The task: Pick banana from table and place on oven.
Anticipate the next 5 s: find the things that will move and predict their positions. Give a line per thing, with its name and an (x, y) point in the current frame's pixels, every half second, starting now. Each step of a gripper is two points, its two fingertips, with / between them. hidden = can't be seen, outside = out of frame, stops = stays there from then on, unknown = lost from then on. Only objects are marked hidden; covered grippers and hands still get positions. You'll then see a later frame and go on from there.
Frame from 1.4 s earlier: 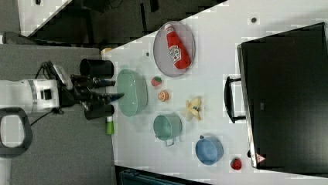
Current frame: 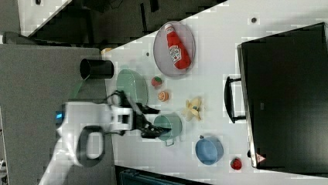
yellow plush peeled banana: (193, 108) (193, 108) (193, 108) (193, 108) (180, 106) (163, 104) (124, 112) (130, 116) (197, 113) (270, 114) (275, 106)
black two-finger robot gripper: (160, 111)/(172, 130) (171, 105)/(183, 120) (180, 104)/(191, 116) (186, 109)/(195, 117) (174, 109)/(182, 116) (156, 107)/(164, 113) (117, 116)/(125, 123) (122, 120)/(131, 127) (190, 117)/(199, 124) (262, 123)/(275, 132) (258, 105)/(277, 118)

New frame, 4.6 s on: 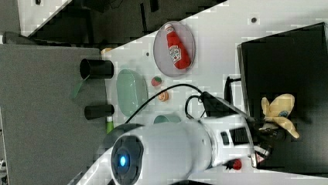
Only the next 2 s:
yellow plush peeled banana: (278, 114) (274, 105) (274, 102) (274, 100) (274, 99)
black two-finger robot gripper: (271, 124)/(284, 133) (256, 102)/(276, 116) (198, 102)/(218, 119) (133, 104)/(154, 125) (99, 106)/(120, 129)

